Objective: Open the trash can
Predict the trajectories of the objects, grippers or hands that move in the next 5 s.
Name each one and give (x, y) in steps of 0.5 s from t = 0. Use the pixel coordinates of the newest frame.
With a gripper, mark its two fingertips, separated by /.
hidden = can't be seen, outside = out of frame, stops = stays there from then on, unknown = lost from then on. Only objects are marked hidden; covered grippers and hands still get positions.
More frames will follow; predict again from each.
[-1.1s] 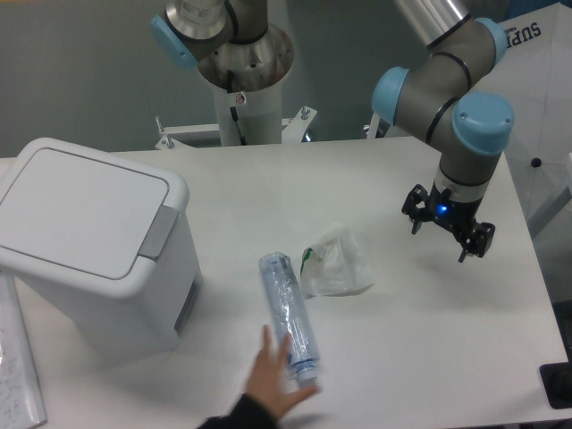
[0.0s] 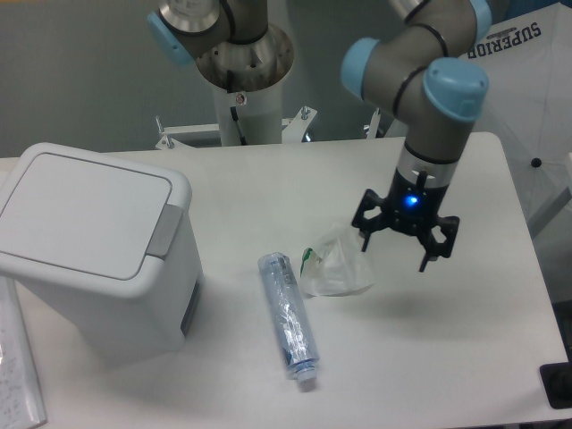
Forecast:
white trash can lid: (84, 215) (84, 215) (84, 215) (84, 215) (84, 215) (84, 215) (46, 190) (16, 168) stops
gripper: (419, 267)/(367, 249) (365, 276)/(304, 256) (298, 264)/(230, 237) (240, 255)/(172, 223) (233, 255)/(170, 226) (229, 266)/(169, 237) (230, 267)/(170, 239) (230, 268)/(170, 239) (265, 265)/(202, 235) (365, 279)/(302, 252) (475, 283)/(417, 264)

